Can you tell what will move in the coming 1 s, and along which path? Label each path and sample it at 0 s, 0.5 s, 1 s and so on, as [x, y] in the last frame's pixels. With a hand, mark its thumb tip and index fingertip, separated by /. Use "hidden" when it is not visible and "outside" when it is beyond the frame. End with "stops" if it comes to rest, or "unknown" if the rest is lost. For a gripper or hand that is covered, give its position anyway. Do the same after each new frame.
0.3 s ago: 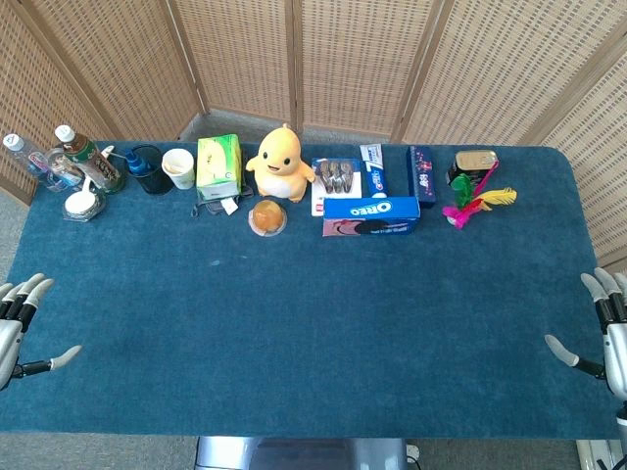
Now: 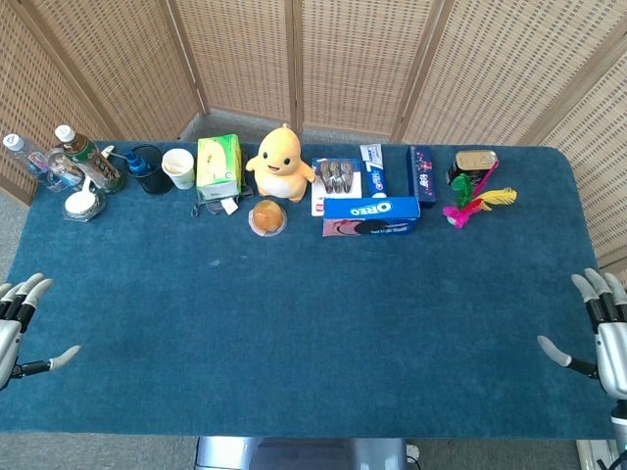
left robot hand: [79, 347]/[51, 280] [73, 343]/[43, 277] [67, 341]/[34, 275]
right robot hand: [539, 338]/[573, 276] [439, 343]/[448, 277] [362, 345]/[345, 299]

